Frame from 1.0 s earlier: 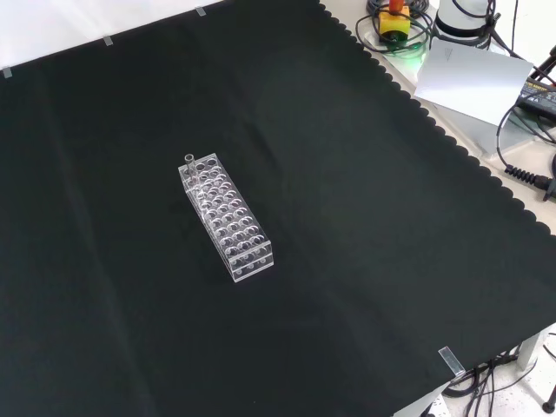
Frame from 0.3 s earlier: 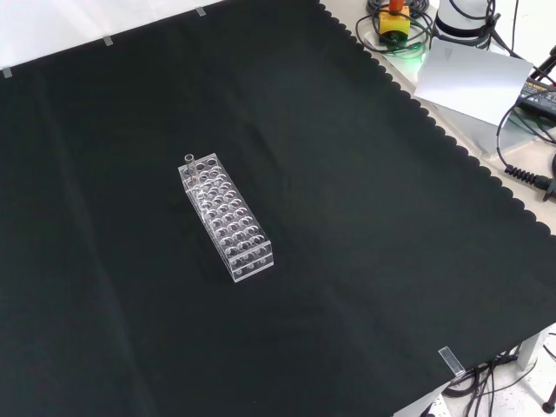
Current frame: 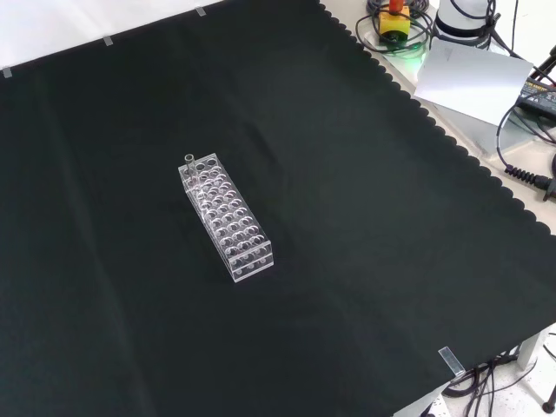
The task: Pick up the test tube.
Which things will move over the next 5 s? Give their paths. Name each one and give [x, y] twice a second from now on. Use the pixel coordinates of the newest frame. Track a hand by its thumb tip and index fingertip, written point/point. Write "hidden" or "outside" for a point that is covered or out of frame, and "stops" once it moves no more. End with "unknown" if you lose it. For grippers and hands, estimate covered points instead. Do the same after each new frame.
five-fingered robot hand: outside outside [257, 18]/[189, 2] [239, 65]/[176, 55] [221, 111]/[162, 108] [213, 142]/[157, 142] [211, 160]/[161, 165] [210, 163]/[166, 167] [210, 166]/[172, 169] [210, 169]/[177, 171] [209, 171]/[183, 173]

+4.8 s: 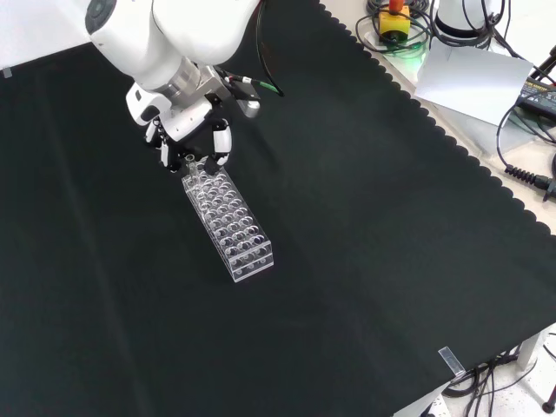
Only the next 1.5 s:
clear glass test tube: [195, 182] [199, 181] [194, 176] [189, 164]
five-fingered robot hand: [209, 170]/[181, 172] [208, 171]/[187, 173] [201, 166]/[181, 164] [195, 155]/[176, 153]

